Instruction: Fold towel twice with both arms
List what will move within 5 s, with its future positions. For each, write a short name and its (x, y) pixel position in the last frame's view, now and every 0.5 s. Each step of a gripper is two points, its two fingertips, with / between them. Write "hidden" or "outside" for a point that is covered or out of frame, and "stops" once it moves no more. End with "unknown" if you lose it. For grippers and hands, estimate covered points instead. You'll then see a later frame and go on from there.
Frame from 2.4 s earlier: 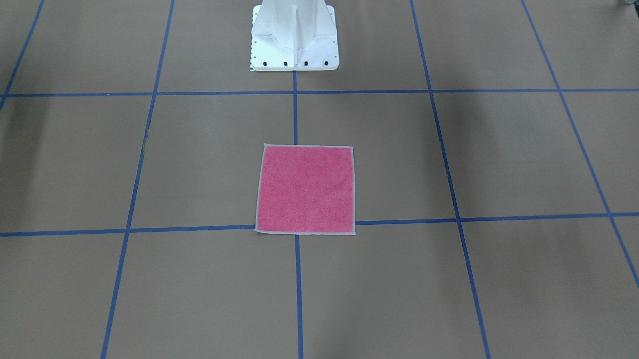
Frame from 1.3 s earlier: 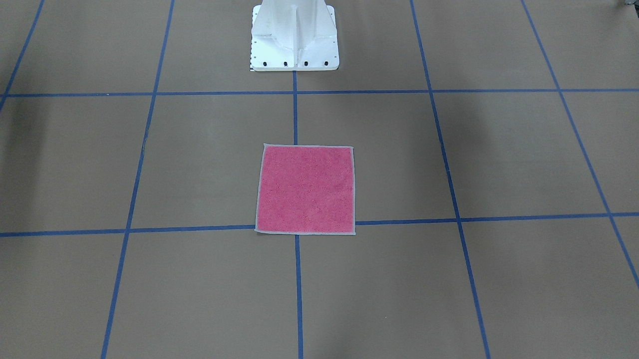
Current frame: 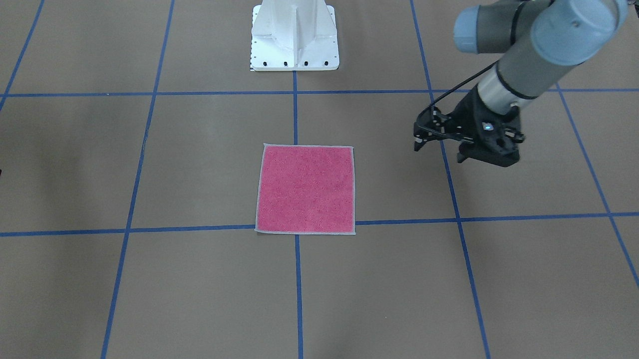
robot's left gripper: (435, 160)/(397, 149) (386, 166)/(355, 163) (376, 170)/(347, 169) (363, 161)/(334, 159) (358, 156)/(330, 154) (354, 153)/(328, 151) (351, 154)/(329, 152) (346, 154)/(331, 153) (338, 153)/(337, 153) stops
robot's right gripper: (18, 176)/outside (101, 176)/(65, 184) (148, 172)/(116, 178) (155, 170)/(123, 175) (156, 169)/(124, 175) (156, 170)/(125, 175) (156, 169)/(124, 175) (156, 169)/(125, 174) (162, 168)/(130, 173) (196, 159)/(165, 162) (261, 146)/(232, 146)

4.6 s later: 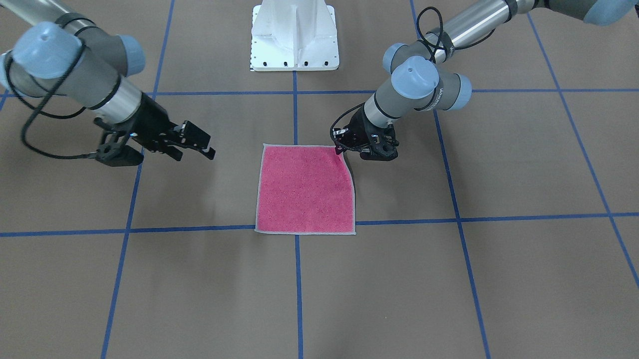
pink and grey towel: (307, 189) (307, 193) (307, 196) (307, 197) (306, 197) (306, 198) (306, 203) stops
robot's left gripper: (336, 152)/(336, 152) (337, 157)/(337, 157) (346, 169)/(346, 169) (343, 172)/(342, 172) (334, 170)/(334, 170) (331, 174)/(331, 174) (337, 189)/(337, 189) (341, 195)/(341, 195) (339, 194)/(339, 194) stops
robot's right gripper: (212, 156)/(182, 158) (264, 145)/(235, 145) (268, 143)/(239, 143) (272, 142)/(244, 141) (279, 138)/(252, 137) (281, 138)/(255, 135) (282, 137)/(255, 135) (282, 138)/(255, 135) (280, 141)/(254, 137) (262, 174)/(242, 161) (278, 180)/(257, 168)

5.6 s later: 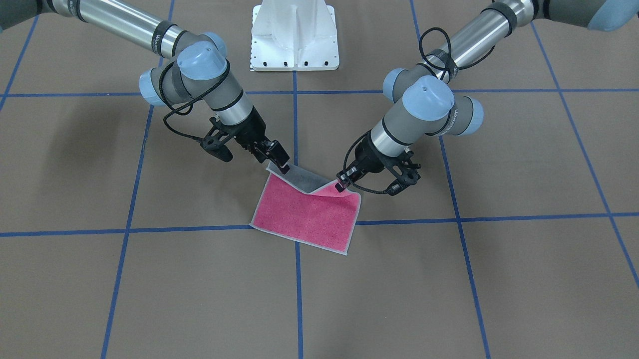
pink and grey towel: (307, 207) (307, 207) (307, 207) (307, 207) (304, 201) (301, 192) (297, 183) (297, 185) (297, 190) stops
robot's left gripper: (338, 189)/(337, 190) (338, 189)/(337, 190) (337, 189)/(337, 189) (337, 189)/(336, 189) (336, 181)/(335, 181) (335, 166)/(335, 166) (326, 153)/(326, 153) (331, 157)/(331, 157) (335, 174)/(335, 174) (332, 190)/(332, 190) (333, 194)/(333, 194)
robot's right gripper: (286, 172)/(264, 163) (283, 175)/(262, 166) (282, 177)/(269, 171) (277, 174)/(276, 174) (278, 170)/(277, 170) (265, 160)/(265, 160) (259, 149)/(259, 149) (251, 162)/(250, 162) (254, 181)/(253, 181) (256, 190)/(255, 190) (256, 195)/(256, 195)

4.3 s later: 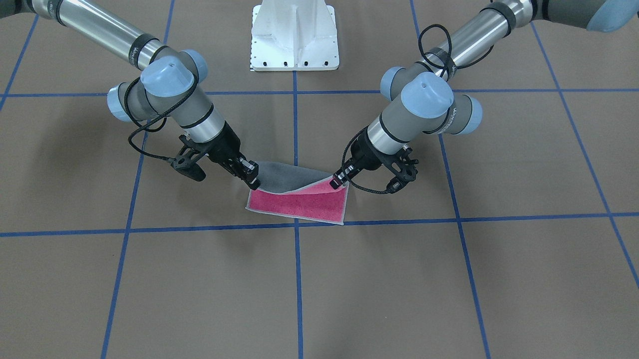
robot's left gripper: (332, 186)/(332, 186) (333, 193)/(333, 194) (333, 194)/(333, 194) (337, 191)/(329, 198) (346, 185)/(326, 201) (352, 194)/(331, 212) (372, 199)/(351, 218) stops
robot's right gripper: (256, 188)/(256, 188) (256, 194)/(255, 194) (257, 196)/(256, 196) (261, 199)/(248, 194) (261, 202)/(238, 192) (262, 202)/(239, 192) (261, 200)/(233, 196) (265, 184)/(236, 181) (270, 172)/(242, 167) (271, 170)/(248, 166) (264, 169)/(262, 169)

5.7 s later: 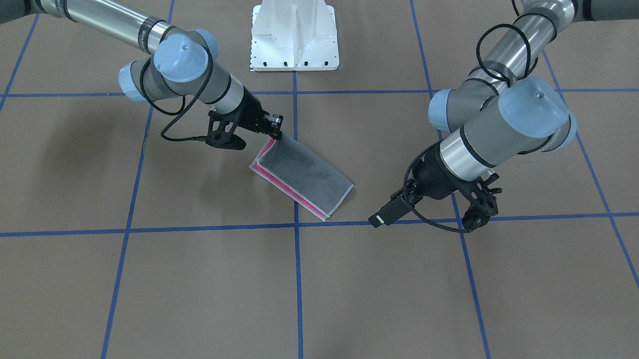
pink and grey towel: (301, 177) (316, 168) (326, 162) stops
robot's left gripper: (392, 202)/(372, 222) (397, 204)/(378, 224) (401, 205)/(381, 226) (402, 206)/(382, 226) (400, 202)/(380, 221) (375, 167)/(354, 180) (361, 139)/(341, 149) (352, 130)/(332, 139) (348, 126)/(329, 134) (342, 125)/(328, 131) (338, 122)/(326, 127)
robot's right gripper: (279, 138)/(278, 138) (319, 119)/(319, 119) (340, 127)/(340, 127) (331, 137)/(308, 138) (305, 154)/(274, 155) (262, 185)/(230, 184) (223, 206)/(190, 205) (217, 210)/(184, 209) stops

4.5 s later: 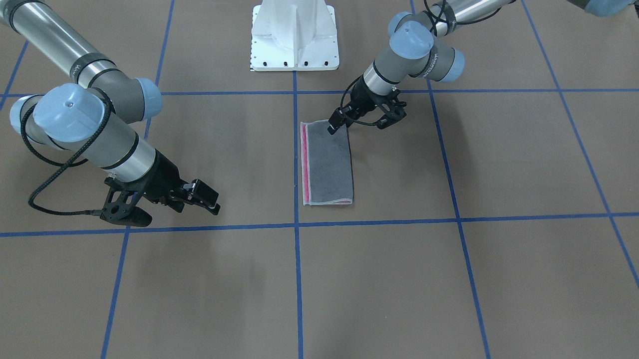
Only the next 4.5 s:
pink and grey towel: (326, 162) (326, 162) (326, 160) (324, 156) (324, 165) (325, 173) (328, 180) (332, 185) (335, 190) (337, 193)
robot's left gripper: (343, 126)/(328, 132) (338, 123)/(326, 128) (328, 122)/(328, 122) (313, 112)/(313, 113) (315, 137)/(315, 137) (330, 175)/(330, 175) (344, 184)/(343, 185) (352, 189)/(351, 190) (349, 197)/(349, 197) (343, 203)/(342, 204)

